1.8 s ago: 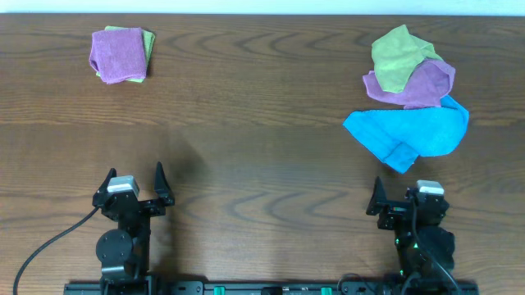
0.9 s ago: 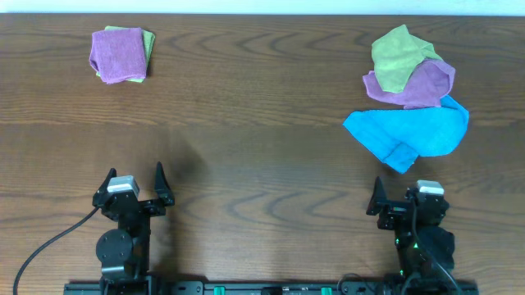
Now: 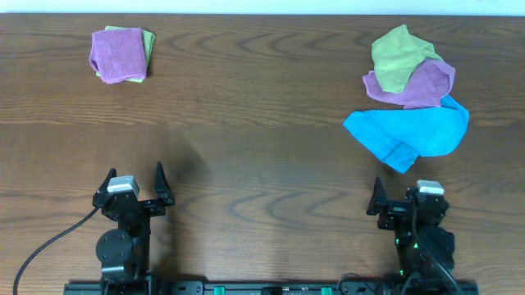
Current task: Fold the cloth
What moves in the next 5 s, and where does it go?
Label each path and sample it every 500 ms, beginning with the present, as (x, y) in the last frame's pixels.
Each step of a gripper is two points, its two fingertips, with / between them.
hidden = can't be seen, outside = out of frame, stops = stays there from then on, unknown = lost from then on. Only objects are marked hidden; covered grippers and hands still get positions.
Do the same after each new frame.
robot's right gripper: (379, 178)/(423, 183) (379, 178)/(423, 183) (379, 178)/(423, 183) (379, 178)/(423, 183) (388, 159)/(424, 170) (382, 105)/(423, 117) (395, 109)/(436, 120) (409, 124)/(448, 138) (417, 131)/(450, 146) (405, 141)/(437, 153) (405, 147)/(434, 151)

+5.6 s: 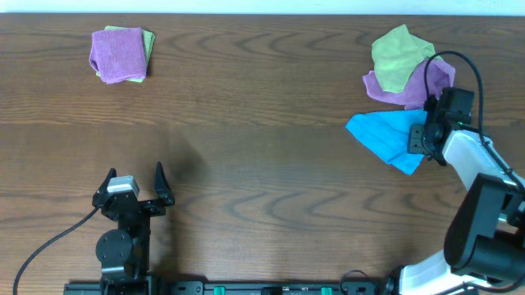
blue cloth: (408, 135) (408, 136) (389, 133) (300, 116) (259, 173) (249, 120) (246, 100) stops
robot's right gripper: (417, 140)/(437, 143) (426, 138)/(426, 138) (390, 91)/(390, 91) (304, 83)/(304, 83) (268, 137)/(268, 137) (255, 50)/(281, 33) (258, 93)/(291, 69) (240, 101)/(261, 84) (257, 102)/(273, 91) (257, 108)/(268, 100) (245, 87)/(245, 87)

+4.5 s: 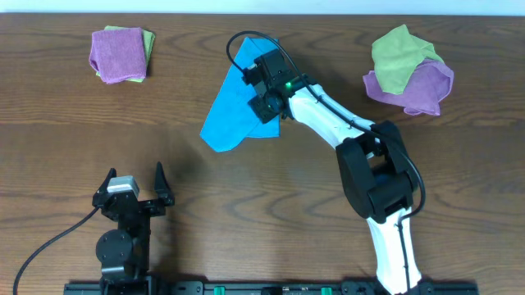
blue cloth: (245, 99) (243, 97) (240, 94) (240, 94) (240, 94) (253, 108) (267, 118) (267, 118) (274, 126) (280, 133) (284, 137)
robot's right gripper: (257, 108)/(268, 100) (245, 87)/(245, 87) (203, 120)/(226, 94) (269, 103)/(269, 103) (274, 121)/(274, 121) (289, 141)/(289, 141) (314, 145)/(314, 145) (315, 153)/(315, 153) (296, 159)/(296, 159) (310, 175)/(310, 175) (320, 175)/(320, 175)

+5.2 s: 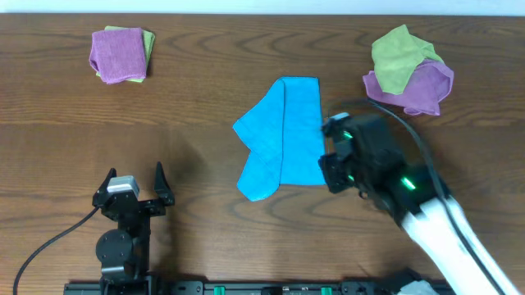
blue cloth: (285, 138) (285, 138) (285, 138) (285, 138) (285, 138) (285, 138) (285, 138) (285, 138) (276, 134) stops
robot's left gripper: (117, 169)/(159, 164) (132, 160)/(175, 164) (156, 145)/(197, 165) (194, 80)/(228, 91) (241, 107)/(242, 107) (253, 120)/(254, 120) (247, 125)/(247, 126) (245, 127)/(246, 127) (218, 79)/(219, 79) (228, 85)/(228, 85) (235, 106)/(235, 106)
robot's right gripper: (320, 163)/(335, 158) (352, 206)/(398, 187) (350, 166)/(401, 149) (353, 148)/(406, 134) (361, 146)/(400, 137) (358, 147)/(397, 138) (357, 147)/(396, 138) (357, 148)/(397, 139) (356, 157)/(394, 147) (350, 152)/(386, 143) (348, 150)/(385, 141)

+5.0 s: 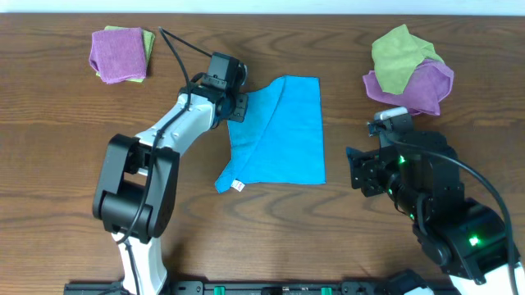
blue cloth: (276, 134) (275, 134) (269, 133) (262, 129) stops
robot's left gripper: (235, 106)/(235, 106) (235, 109)/(236, 109) (230, 96)/(230, 96) (212, 90)/(212, 91) (203, 48)/(204, 48) (161, 149)/(162, 149) (171, 162)/(172, 162) (191, 195)/(192, 195) (169, 156)/(170, 156) (172, 164)/(175, 164) (183, 162)/(183, 162)
robot's right gripper: (348, 150)/(385, 141) (348, 150)/(385, 141) (349, 152)/(385, 143) (349, 153)/(385, 143) (371, 147)/(400, 141) (390, 175)/(422, 174) (379, 163)/(402, 166) (336, 187)/(361, 169) (371, 162)/(406, 154) (371, 179)/(407, 166) (360, 173)/(388, 168)

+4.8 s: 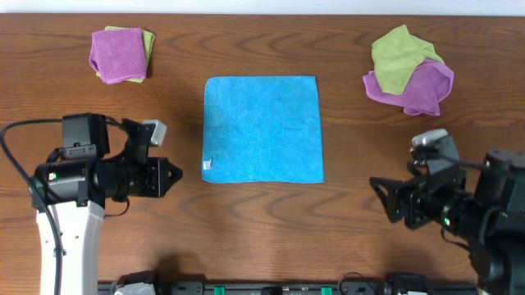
robot's left gripper: (180, 171)/(181, 171) (184, 167)/(186, 166) (179, 165)/(180, 164) (180, 163)/(185, 160) (194, 168)/(206, 162) (196, 173)/(207, 166) (201, 170)/(212, 163) (210, 170)/(215, 167) (208, 177)/(215, 173) (208, 177)/(215, 173) (210, 171)/(211, 171)
robot's right gripper: (372, 179)/(405, 165) (356, 164)/(379, 165) (346, 157)/(361, 162) (336, 155)/(350, 161) (324, 153)/(339, 158) (313, 166)/(326, 172) (311, 172)/(323, 178) (308, 176)/(320, 181) (312, 176)/(327, 182) (314, 166)/(329, 171) (314, 173)/(316, 174)

